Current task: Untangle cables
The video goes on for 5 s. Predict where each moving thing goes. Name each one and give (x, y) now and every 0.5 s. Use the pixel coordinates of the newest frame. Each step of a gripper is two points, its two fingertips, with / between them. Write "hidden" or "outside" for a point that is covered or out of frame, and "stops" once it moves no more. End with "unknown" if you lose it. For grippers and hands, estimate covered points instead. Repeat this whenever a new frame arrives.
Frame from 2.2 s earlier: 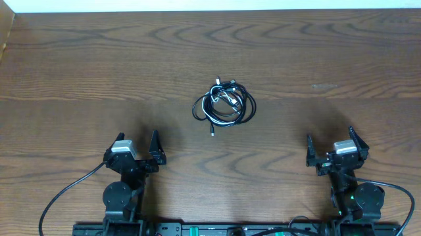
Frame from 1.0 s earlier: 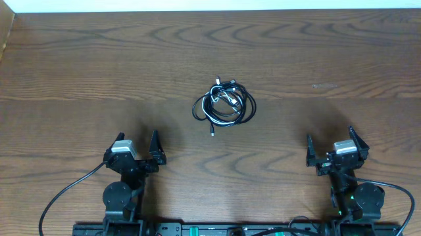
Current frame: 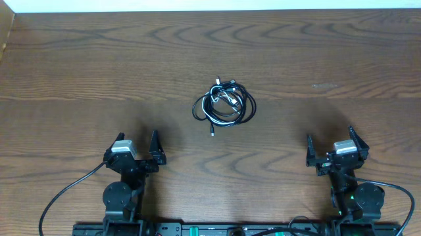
robot's left gripper: (124, 134)/(156, 132) (124, 134)/(156, 132) (124, 134)/(156, 132) (124, 134)/(156, 132) (124, 134)/(156, 132) (124, 134)/(156, 132) (125, 133)/(157, 131) (129, 117)/(162, 117) (135, 92)/(168, 90) (158, 75)/(190, 74) (178, 76)/(205, 82)
robot's right gripper: (308, 135)/(346, 127) (308, 135)/(346, 127) (308, 135)/(346, 127) (308, 135)/(346, 127) (308, 135)/(346, 127) (308, 135)/(346, 127) (308, 133)/(347, 124) (309, 128)/(350, 115) (298, 98)/(333, 79) (285, 72)/(311, 56) (282, 70)/(305, 56)

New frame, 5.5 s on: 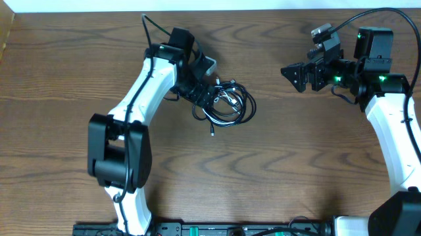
white cable: (221, 105) (221, 105) (221, 104) (230, 97) (214, 94) (219, 92) (210, 88) stops
long black cable: (228, 105) (228, 105) (228, 104) (236, 96) (221, 93) (222, 92) (214, 87) stops
short black cable: (220, 106) (220, 106) (220, 104) (228, 83) (219, 74) (220, 71) (214, 77) (216, 84) stops
robot's left gripper: (193, 92)/(212, 103) (202, 101)/(206, 104) (207, 95)/(208, 96) (215, 67)/(216, 68) (218, 46)/(219, 46) (220, 32)/(221, 32) (225, 53)/(226, 53) (217, 63)/(218, 64) (204, 57)/(205, 57) (194, 60)/(195, 60) (182, 61)/(183, 61)
robot's right gripper: (281, 70)/(305, 56) (279, 71)/(302, 57) (279, 71)/(302, 57) (273, 69)/(297, 57) (272, 69)/(297, 60) (264, 68)/(286, 61) (260, 63)/(281, 61) (271, 64)/(293, 64) (271, 64)/(295, 65) (253, 69)/(273, 68) (236, 82)/(253, 89)

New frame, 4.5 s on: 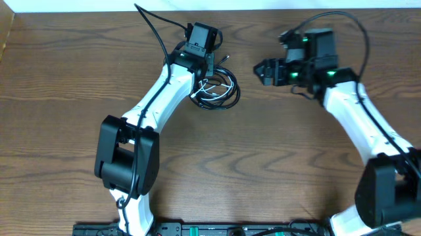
white cable: (212, 88) (212, 88) (211, 88) (205, 90) (233, 90) (285, 87) (254, 98) (234, 105) (229, 107) (225, 108) (224, 108)
long black cable: (215, 89) (215, 88) (214, 88) (206, 90) (240, 88) (303, 84) (268, 88) (243, 94) (235, 103) (226, 112) (224, 113)
short black cable: (216, 84) (216, 84) (215, 84) (206, 86) (236, 85) (292, 81) (260, 91) (240, 98) (237, 100) (234, 102) (231, 96)
robot's left gripper: (194, 60)/(195, 60) (182, 61)/(183, 61) (179, 64)/(180, 64) (178, 65)/(180, 65) (165, 63)/(194, 64) (168, 51)/(201, 52) (132, 64)/(163, 56) (127, 66)/(157, 57) (141, 66)/(170, 59) (155, 67)/(182, 61) (155, 66)/(182, 60)
robot's right gripper: (253, 69)/(273, 68) (236, 82)/(253, 89) (222, 89)/(237, 96) (222, 94)/(222, 94) (257, 87)/(257, 87) (280, 62)/(280, 62) (231, 89)/(234, 87) (197, 121)/(213, 106) (247, 58)/(266, 48) (228, 79)/(244, 68) (214, 83)/(215, 81)

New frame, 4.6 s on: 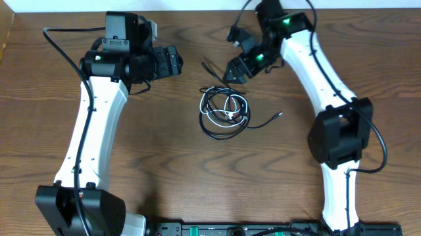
white cable: (224, 108) (224, 108) (228, 100) (233, 88) (237, 92) (238, 93) stops
long black cable: (224, 113) (224, 113) (229, 106) (237, 94) (240, 98) (246, 99) (252, 99) (256, 98) stops
short black cable: (234, 102) (231, 94) (240, 76) (258, 53) (301, 66) hidden hidden hidden hidden hidden hidden
robot's right gripper: (222, 81)/(237, 70) (215, 78)/(215, 78) (239, 12)/(239, 12) (277, 3)/(277, 3) (338, 37)/(338, 37) (315, 61)/(343, 65) (271, 90)/(289, 79) (260, 123)/(272, 110) (255, 131)/(266, 117) (256, 137)/(265, 126) (254, 138)/(259, 132)

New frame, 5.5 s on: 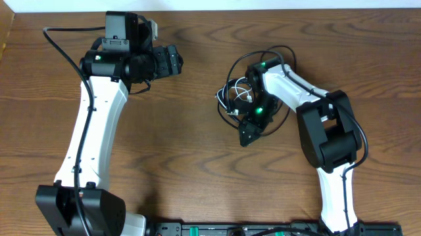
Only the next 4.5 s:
white cable: (237, 95) (238, 94) (245, 91) (257, 82) (272, 64) (292, 68) (271, 90) (276, 78) (286, 80) (286, 84)
long black cable: (257, 96) (259, 101) (259, 92) (280, 73) (300, 64) (313, 68) (305, 83) (305, 78) (306, 80) (307, 82)
robot's left gripper: (155, 66)/(182, 61) (155, 66)/(182, 61) (155, 66)/(182, 61) (160, 66)/(186, 62) (162, 66)/(189, 62) (162, 66)/(189, 62) (203, 72)/(224, 69) (234, 65)/(251, 74) (247, 62)/(270, 73) (250, 74)/(273, 59)
robot's right gripper: (243, 145)/(248, 138) (242, 135)/(242, 135) (249, 48)/(249, 48) (300, 0)/(300, 0) outside outside outside outside outside outside

